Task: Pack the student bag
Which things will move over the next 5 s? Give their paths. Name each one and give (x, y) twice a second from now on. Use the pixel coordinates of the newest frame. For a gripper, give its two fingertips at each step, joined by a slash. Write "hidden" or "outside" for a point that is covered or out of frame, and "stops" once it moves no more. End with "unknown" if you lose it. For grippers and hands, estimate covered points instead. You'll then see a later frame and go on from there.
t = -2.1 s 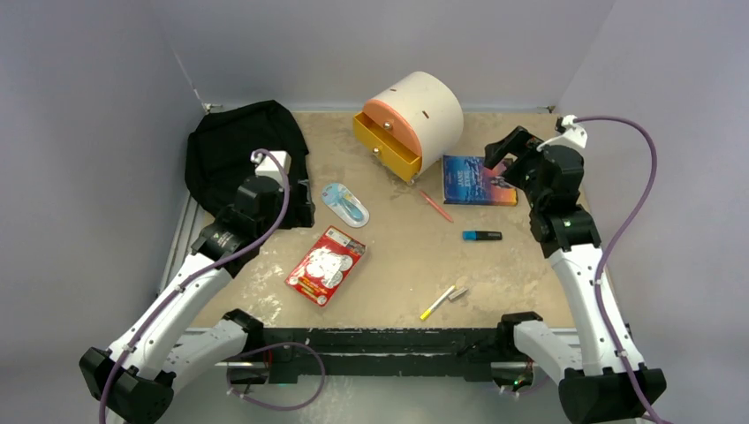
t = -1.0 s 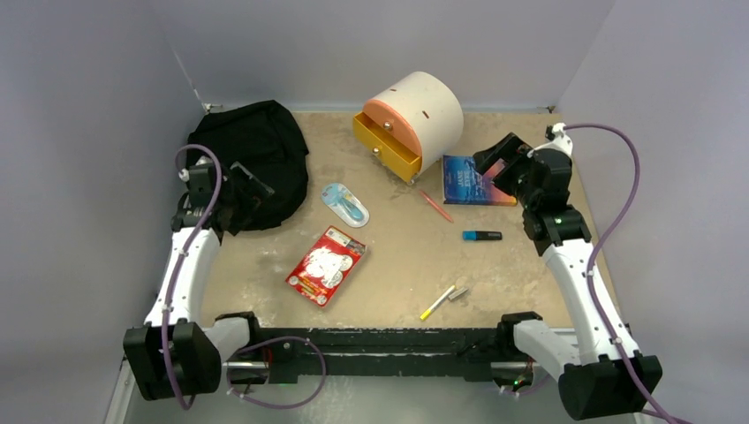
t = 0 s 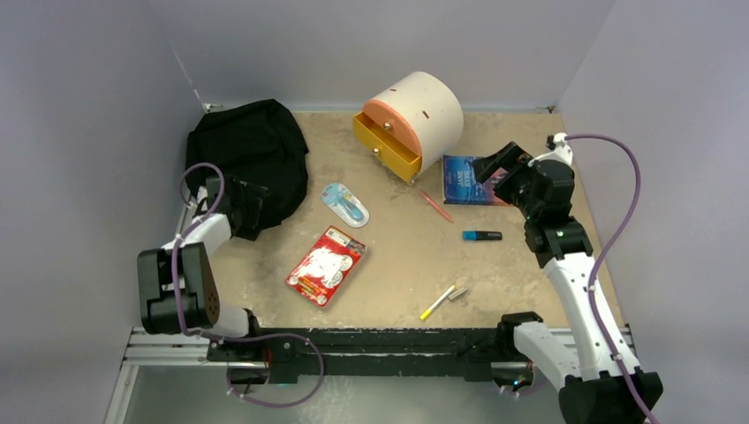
black backpack: (247, 163) (246, 151) (238, 137) (249, 132) (278, 129) (292, 146) (291, 144) (271, 125) (270, 118) (298, 143) (334, 187)
robot's left gripper: (260, 225)/(268, 194) (261, 197)/(263, 191) (244, 158)/(246, 156) (241, 115)/(244, 113) (300, 118)/(303, 118) (284, 145)/(287, 145) (249, 147)/(253, 146) (234, 112)/(238, 112) (243, 55)/(247, 57) (268, 96)/(272, 98) (321, 169)/(321, 173)
robot's right gripper: (476, 161)/(501, 178) (477, 163)/(502, 179) (477, 163)/(503, 179) (476, 165)/(502, 181) (478, 164)/(504, 177) (462, 164)/(488, 166) (401, 180)/(425, 174) (347, 164)/(373, 157) (362, 165)/(389, 157) (387, 160)/(416, 154) (407, 162)/(436, 157)

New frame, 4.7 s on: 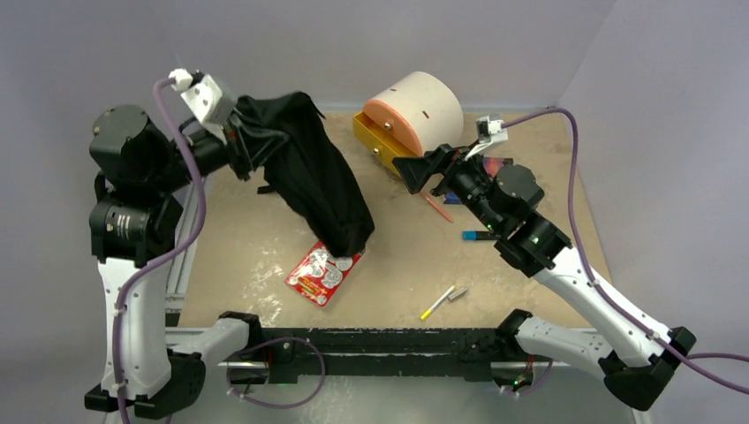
black backpack: (310, 166) (345, 197) (359, 212) (350, 222) (341, 227) stops
robot's left gripper: (287, 128)/(290, 131) (325, 165)/(325, 169) (316, 176)/(318, 177) (294, 203)/(298, 204) (268, 184)/(291, 185) (306, 180)/(325, 176) (313, 185)/(330, 175) (315, 187)/(331, 176) (321, 184)/(332, 175) (329, 180)/(330, 179) (327, 169)/(328, 169)
robot's right gripper: (396, 157)/(424, 151) (409, 164)/(438, 161) (405, 177)/(435, 176) (381, 193)/(411, 191) (372, 199)/(396, 199) (375, 210)/(393, 210) (379, 212)/(403, 212) (391, 219)/(418, 221) (393, 223)/(411, 224) (394, 223)/(410, 225) (396, 206)/(419, 208)

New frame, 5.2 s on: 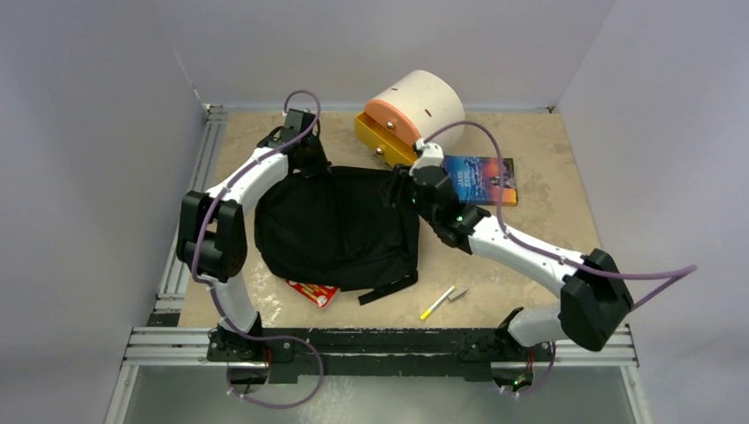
robot's left gripper: (329, 171)/(330, 170) (327, 177)/(329, 176) (316, 180)/(317, 179) (286, 187)/(287, 186) (267, 204)/(268, 204) (270, 228)/(271, 227) (279, 227)/(282, 225) (266, 209)/(280, 202) (255, 203)/(270, 194) stops
robot's right gripper: (381, 188)/(397, 187) (355, 187)/(360, 187) (358, 190)/(360, 190) (360, 189)/(361, 189) (360, 189)/(361, 189) (360, 189)/(361, 189) (350, 174)/(364, 174) (338, 173)/(362, 168) (297, 215)/(312, 204) (278, 225)/(291, 214) (269, 230)/(279, 221)

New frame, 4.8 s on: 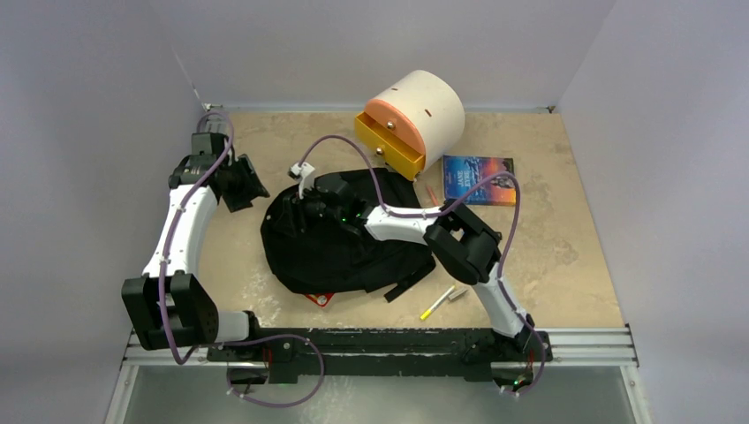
robot's left gripper: (254, 202)/(268, 194) (257, 205)/(271, 197) (259, 211)/(273, 203) (269, 209)/(277, 204) (275, 210)/(276, 209) (274, 207)/(276, 206) (273, 203)/(275, 202) (273, 206)/(283, 198) (264, 238)/(276, 229) (263, 231)/(275, 223) (267, 227)/(269, 226)
robot's right gripper: (274, 228)/(284, 218) (270, 234)/(278, 226) (272, 229)/(272, 229) (272, 229)/(272, 229) (270, 234)/(270, 234) (290, 270)/(290, 270) (319, 266)/(319, 266) (304, 258)/(304, 258) (279, 243)/(279, 243) (278, 246)/(278, 246) (290, 257)/(290, 257)

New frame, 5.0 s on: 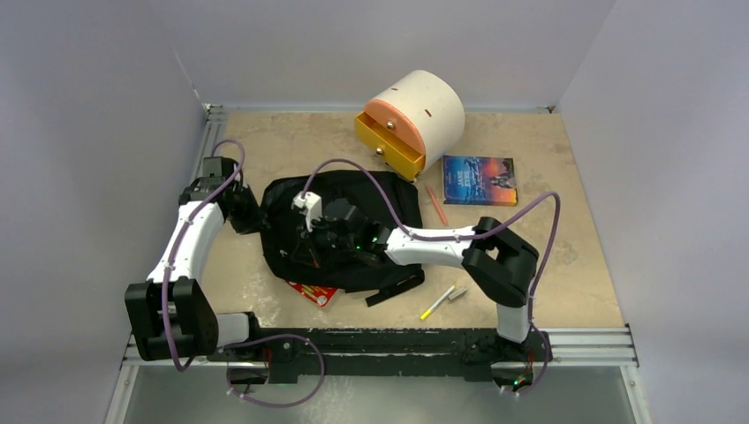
robot's left gripper: (267, 227)/(268, 226) (263, 223)/(264, 222) (261, 218)/(263, 217) (263, 216)/(265, 215) (268, 216)/(269, 215) (268, 214)/(269, 213) (277, 208)/(278, 207) (271, 219)/(273, 218) (266, 229)/(267, 228) stops
robot's right gripper: (292, 259)/(292, 259) (320, 273)/(320, 273) (346, 262)/(346, 262) (344, 270)/(344, 270) (342, 279)/(342, 279) (348, 274)/(350, 272) (299, 233)/(316, 220) (282, 238)/(302, 230) (284, 243)/(302, 235) (275, 243)/(293, 235) (284, 242)/(293, 237)

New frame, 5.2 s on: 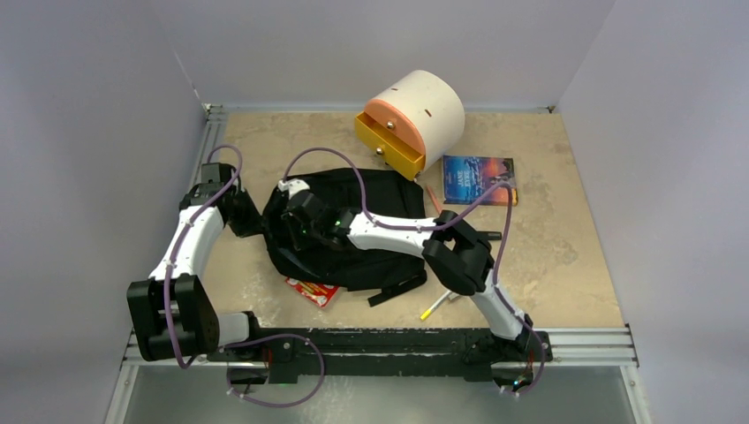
black backpack: (345, 228) (346, 228) (348, 228) (356, 233) (356, 229) (357, 225) stops
robot's left gripper: (266, 229)/(268, 228) (266, 230)/(268, 229) (266, 230)/(268, 229) (280, 221)/(281, 220) (289, 215)/(290, 214) (287, 194)/(288, 194) (290, 189)/(291, 188) stops
robot's right gripper: (291, 239)/(291, 239) (321, 213)/(321, 213) (379, 223)/(379, 223) (395, 238)/(405, 242) (390, 224)/(407, 222) (376, 255)/(387, 239) (357, 278)/(359, 259) (346, 268)/(349, 254) (338, 268)/(341, 252) (336, 267)/(336, 266) (346, 261)/(346, 261)

